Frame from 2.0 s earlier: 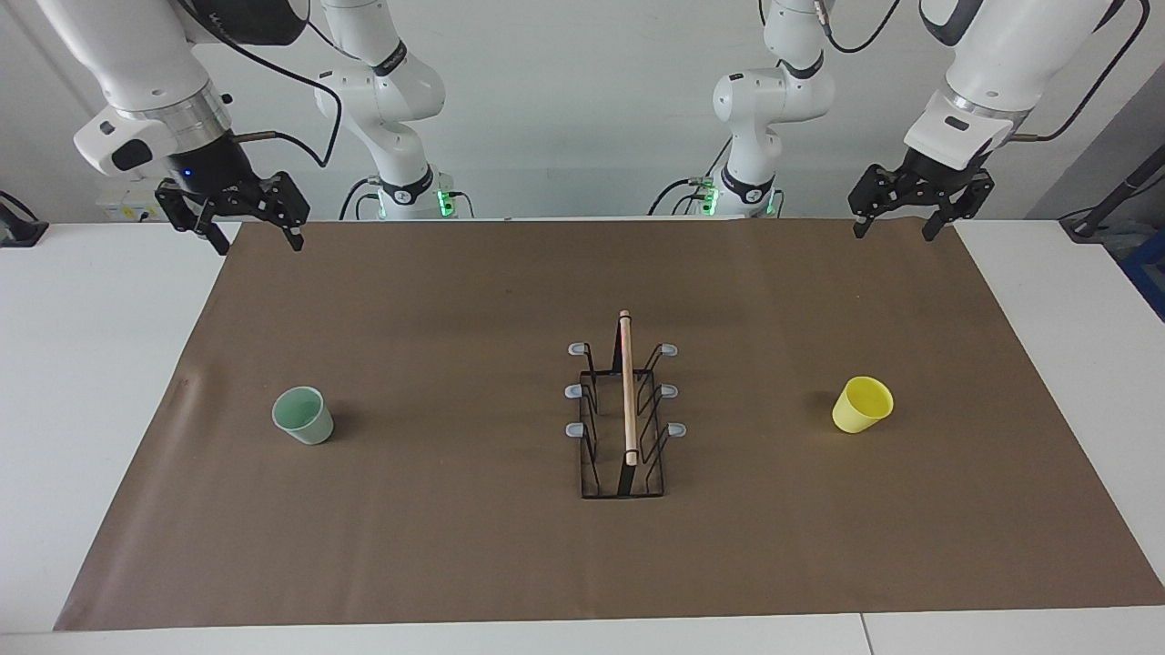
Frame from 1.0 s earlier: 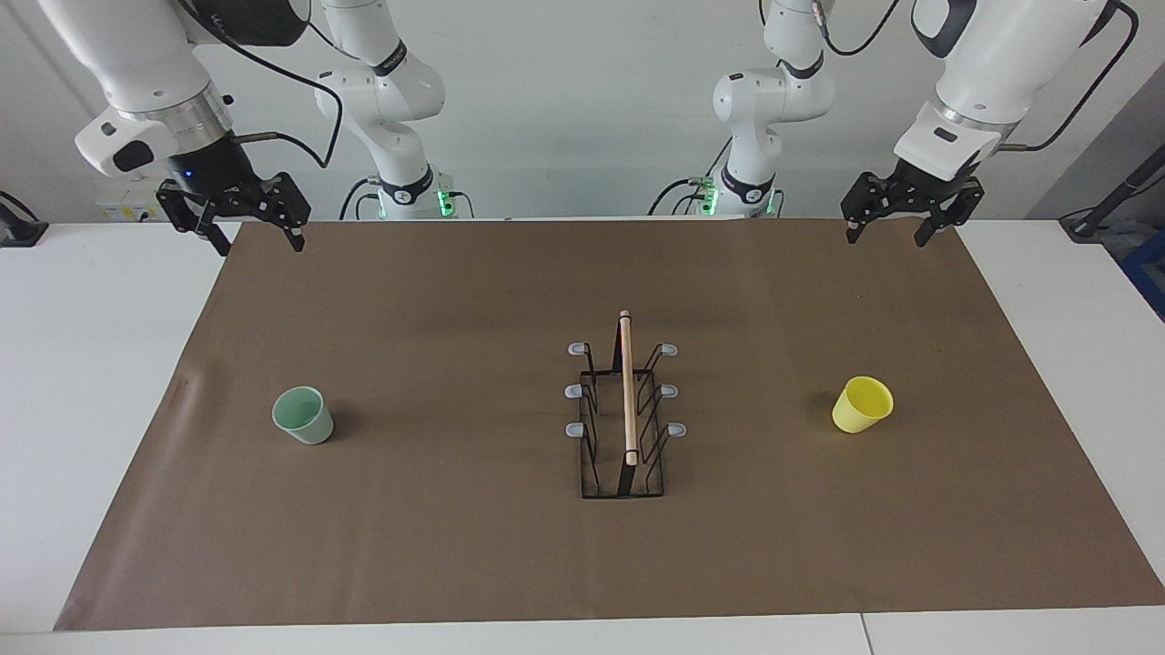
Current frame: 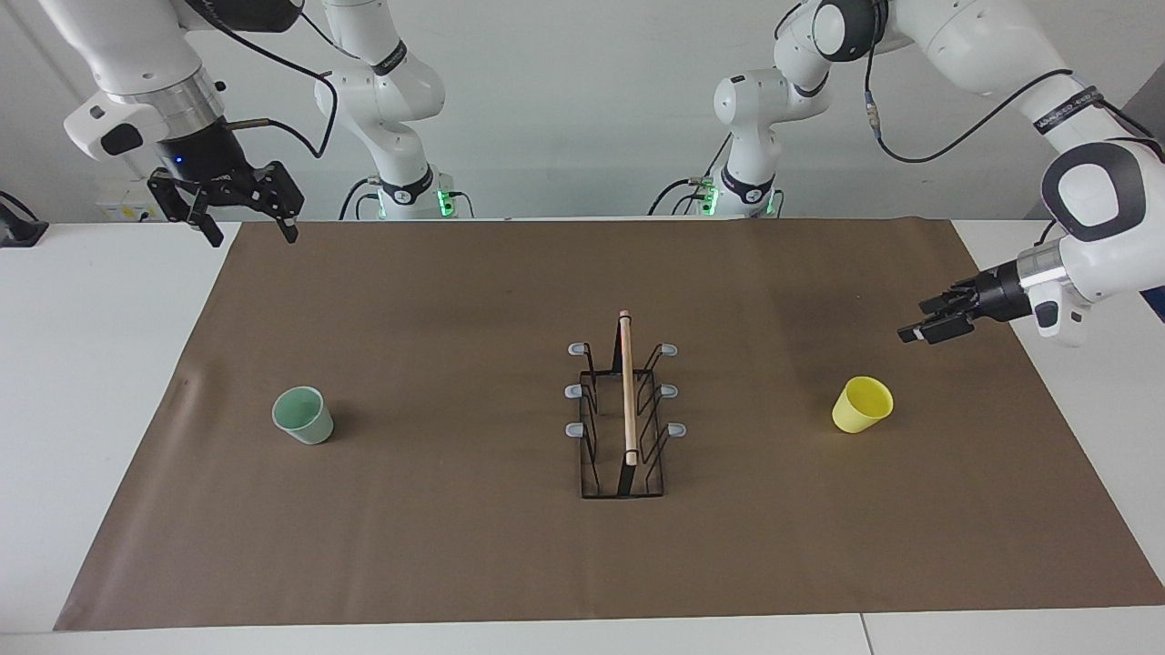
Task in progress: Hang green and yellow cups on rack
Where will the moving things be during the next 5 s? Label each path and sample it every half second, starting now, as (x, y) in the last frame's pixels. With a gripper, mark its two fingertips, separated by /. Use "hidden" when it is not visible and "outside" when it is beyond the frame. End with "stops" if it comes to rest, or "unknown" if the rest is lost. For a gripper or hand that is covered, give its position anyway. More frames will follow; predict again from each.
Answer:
green cup: (302, 415) (302, 415) (302, 415) (302, 415) (302, 415) (302, 415) (302, 415) (297, 413) (280, 410) stops
robot's left gripper: (905, 335)/(924, 310) (934, 394)/(911, 353) (921, 404)/(882, 367) (915, 407)/(872, 372) (896, 410)/(853, 376) (889, 416)/(845, 382) (883, 422)/(839, 389) (876, 426)/(832, 394) (871, 431)/(826, 399) (869, 435)/(827, 407) (864, 436)/(832, 415)
robot's right gripper: (221, 241)/(290, 238) (241, 256)/(313, 246) (248, 335)/(313, 310) (307, 398)/(342, 360) (341, 420)/(345, 379) (364, 434)/(356, 393) (334, 439)/(323, 398) (305, 441)/(299, 401) (283, 445)/(278, 409) (273, 447)/(269, 419) (280, 448)/(280, 420)

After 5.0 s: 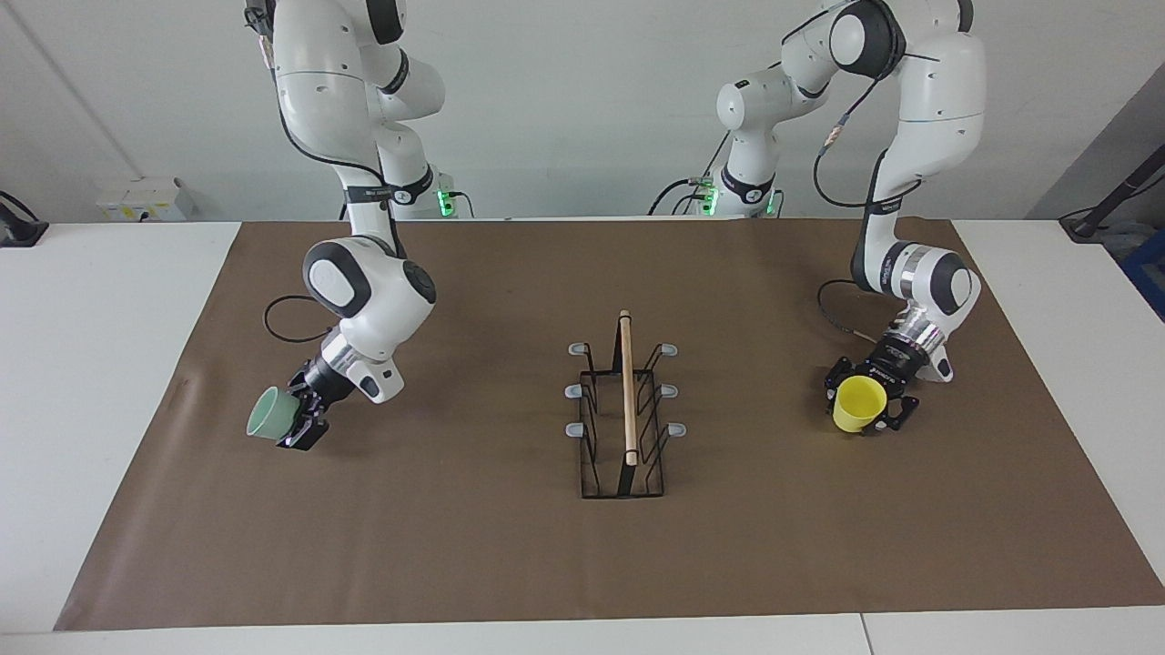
green cup: (277, 415) (327, 397) (379, 380) (446, 363) (489, 335) (508, 325) (543, 332) (577, 340) stops
yellow cup: (859, 402) (898, 393) (938, 382) (989, 352) (1019, 328) (1018, 319) (1010, 308) (986, 309) (984, 308) (972, 308) (950, 309)
robot's left gripper: (864, 436)/(831, 415) (897, 436)/(866, 416) (945, 418)/(917, 397) (1003, 389)/(984, 366) (1037, 366)/(1025, 340) (1040, 349)/(1037, 319) (1020, 341)/(1024, 308) (998, 340)/(1006, 306) (994, 340)/(1003, 306) (986, 341)/(992, 306) (956, 338)/(958, 303)
robot's right gripper: (280, 448)/(279, 420) (319, 429)/(326, 401) (380, 412)/(395, 386) (438, 391)/(461, 363) (493, 366)/(517, 334) (516, 357)/(538, 320) (552, 363)/(577, 328) (585, 371)/(609, 339) stops

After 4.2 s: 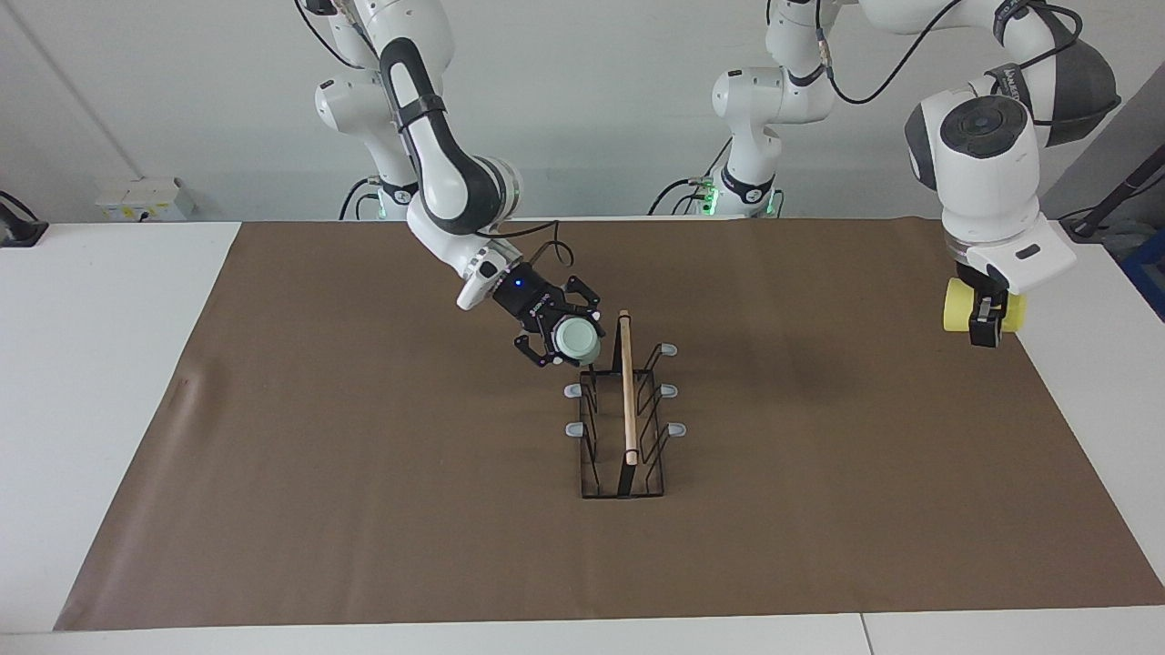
yellow cup: (983, 307) (961, 309) (939, 310) (917, 311) (899, 310) (855, 326) (792, 326) (736, 323) (708, 322) (687, 326) (677, 333)
robot's left gripper: (995, 338)/(1004, 304) (967, 340)/(972, 305) (948, 337)/(948, 302) (940, 337)/(936, 302) (924, 335)/(918, 300) (882, 350)/(876, 315) (815, 354)/(811, 320) (747, 350)/(747, 316) (728, 348)/(730, 316) (705, 354)/(708, 323) (694, 361)/(699, 330)
robot's right gripper: (582, 367)/(606, 339) (582, 367)/(606, 339) (588, 372)/(610, 344) (582, 373)/(615, 332) (578, 372)/(616, 332) (532, 395)/(568, 357) (479, 409)/(506, 366) (421, 398)/(437, 351) (366, 352)/(381, 302) (347, 326)/(371, 275) (339, 287)/(383, 243)

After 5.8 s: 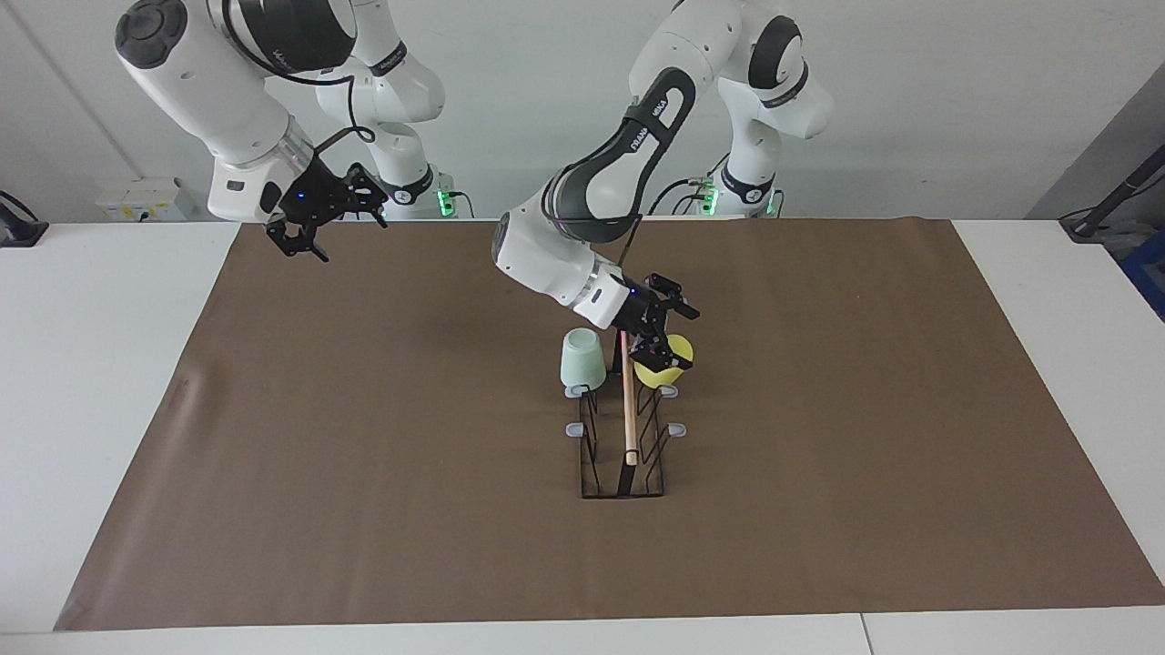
robot's left gripper: (690, 365)/(696, 319) (714, 361)/(719, 313) (813, 348)/(813, 295) (875, 384)/(886, 332) (886, 388)/(927, 358) (867, 319)/(927, 315) (862, 241)/(922, 239) (869, 236)/(930, 234) (862, 246)/(924, 249) (859, 241)/(920, 241) (870, 229)/(933, 228)
robot's right gripper: (327, 256)/(380, 225) (312, 250)/(375, 231) (285, 263)/(350, 248) (287, 264)/(353, 249) (287, 264)/(352, 251) (283, 265)/(348, 252) (280, 262)/(347, 252) (266, 266)/(335, 257) stops

